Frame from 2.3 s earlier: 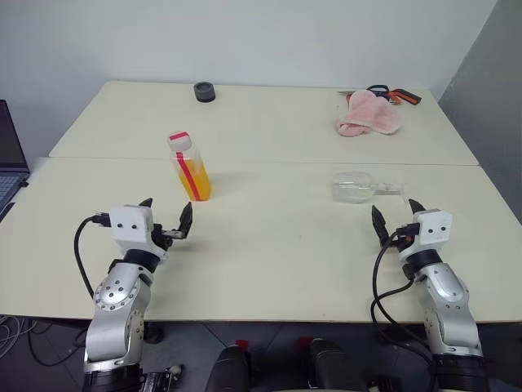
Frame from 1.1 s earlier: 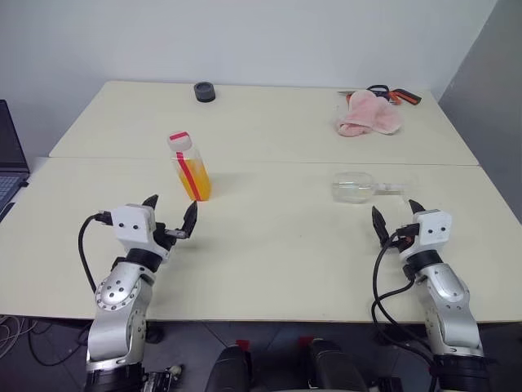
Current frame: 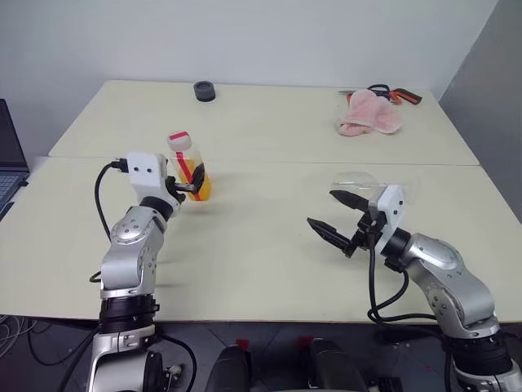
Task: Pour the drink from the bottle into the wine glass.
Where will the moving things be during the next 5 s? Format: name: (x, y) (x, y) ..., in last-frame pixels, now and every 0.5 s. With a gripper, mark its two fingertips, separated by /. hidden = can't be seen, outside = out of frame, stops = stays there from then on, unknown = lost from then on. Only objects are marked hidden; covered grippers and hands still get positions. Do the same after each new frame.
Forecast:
clear bottle of orange drink: (190, 171) (190, 171) (192, 170) (205, 172) (237, 175) (260, 180) (275, 187) (296, 199) (301, 206) stops
white bottle cap with red stripe: (179, 140) (179, 140) (182, 140) (197, 143) (229, 143) (254, 146) (272, 156) (296, 169) (304, 178) stops
left gripper: (163, 159)/(203, 163) (167, 155)/(206, 159) (175, 155)/(204, 157) (191, 157)/(215, 159) (224, 156)/(246, 162) (251, 159)/(270, 167) (269, 167)/(285, 177) (295, 179)/(306, 195) (302, 188)/(309, 206) stops
right gripper: (307, 218)/(329, 192) (306, 217)/(328, 191) (306, 217)/(328, 191) (305, 219)/(327, 191) (306, 222)/(329, 191) (308, 223)/(332, 191) (309, 222)/(333, 190) (313, 210)/(339, 179) (296, 197)/(323, 169) (287, 187)/(309, 165) (288, 183)/(299, 166)

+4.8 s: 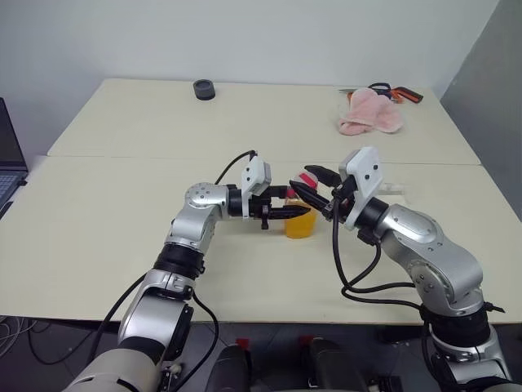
clear bottle of orange drink: (301, 209) (298, 207) (300, 203) (302, 200) (303, 198) (302, 197) (298, 198) (300, 193) stops
white bottle cap with red stripe: (306, 182) (300, 180) (302, 176) (305, 174) (307, 172) (306, 171) (299, 171) (303, 166) (306, 165) (307, 164) (302, 166)
left gripper: (303, 192)/(311, 210) (301, 191)/(307, 209) (301, 187)/(308, 205) (302, 183)/(309, 201) (303, 181)/(310, 199) (302, 181)/(309, 199) (299, 182)/(306, 200) (303, 175)/(308, 193) stops
right gripper: (290, 181)/(304, 167) (285, 187)/(292, 166) (285, 181)/(299, 160) (283, 175)/(312, 154) (285, 170)/(319, 153) (290, 167)/(309, 156) (286, 177)/(300, 159) (292, 185)/(314, 159) (278, 175)/(315, 154) (287, 163)/(314, 151) (290, 167)/(305, 154)

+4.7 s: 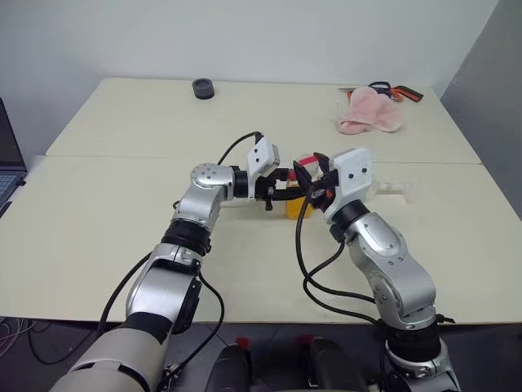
white bottle cap with red stripe: (307, 164) (300, 168) (298, 167) (301, 165) (303, 166) (303, 167) (302, 167) (302, 167) (300, 167) (298, 169) (297, 170)
right gripper: (294, 161)/(313, 153) (288, 171)/(299, 155) (291, 177)/(308, 151) (286, 178)/(313, 146) (283, 173)/(314, 142) (288, 170)/(321, 140) (292, 173)/(324, 144) (294, 174)/(327, 146) (295, 175)/(328, 147) (308, 172)/(341, 145) (309, 188)/(338, 158)

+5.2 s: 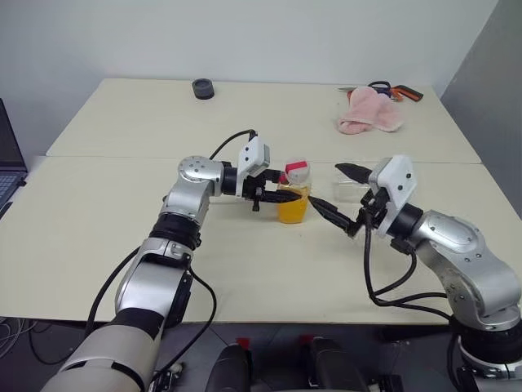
white bottle cap with red stripe: (297, 170) (297, 170) (295, 171) (293, 174) (292, 175) (292, 176) (293, 176) (305, 168) (319, 158) (391, 213) (398, 238)
left gripper: (298, 177)/(303, 197) (298, 178)/(303, 198) (296, 180)/(302, 198) (294, 184)/(299, 203) (294, 185)/(299, 205) stops
right gripper: (308, 196)/(334, 165) (303, 192)/(328, 158) (303, 192)/(327, 158) (299, 193)/(322, 160) (289, 191)/(309, 160) (284, 186)/(300, 161) (279, 181)/(291, 163) (291, 172)/(303, 155) (305, 161)/(318, 146) (379, 212)/(395, 204) (378, 238)/(409, 228)

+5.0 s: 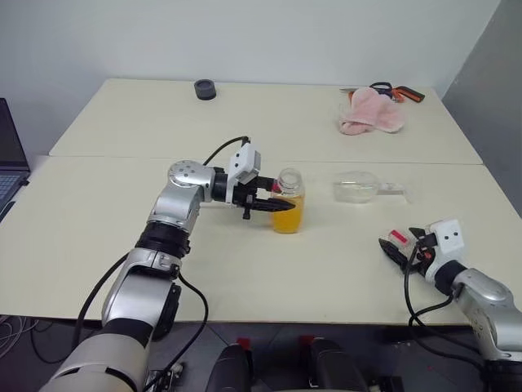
clear bottle of orange drink: (288, 203) (280, 199) (252, 185) (214, 171) (180, 161) (157, 156) (150, 158) (148, 157) (151, 156) (156, 155) (158, 155)
left gripper: (290, 187)/(295, 206) (282, 184)/(287, 202) (250, 169)/(261, 183) (206, 157)/(222, 166) (168, 149)/(187, 153) (141, 144)/(163, 146) (134, 147)/(156, 147) (125, 157)/(160, 159) (132, 168)/(170, 173) (150, 180)/(187, 189) (203, 183)/(231, 203)
right gripper: (378, 238)/(409, 228) (359, 226)/(384, 206) (285, 214)/(303, 183) (253, 212)/(272, 180) (225, 207)/(245, 174) (205, 204)/(226, 170) (205, 202)/(228, 169) (206, 202)/(228, 170) (228, 211)/(250, 179) (262, 224)/(281, 192) (323, 216)/(345, 185)

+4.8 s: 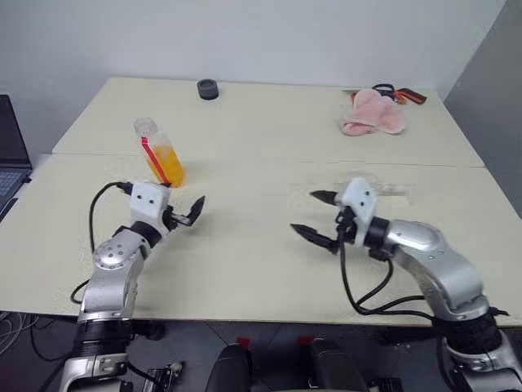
clear wine glass: (369, 188) (366, 188) (366, 188) (364, 186) (317, 162) (275, 155) (268, 165) (269, 167) (271, 167) stops
left gripper: (170, 184)/(205, 196) (253, 183)/(270, 213) (265, 189)/(278, 222) (268, 189)/(280, 221) (238, 184)/(256, 211) (206, 168)/(230, 190) (200, 159)/(226, 182) (203, 157)/(229, 183) (202, 158)/(228, 184) (169, 169)/(200, 185) (135, 175)/(170, 180)
right gripper: (290, 225)/(310, 194) (372, 204)/(396, 172) (377, 202)/(394, 166) (380, 192)/(388, 172) (325, 176)/(331, 171) (273, 177)/(281, 174) (262, 184)/(271, 182) (252, 199)/(273, 186) (253, 210)/(276, 191) (263, 225)/(283, 199) (273, 234)/(291, 203)

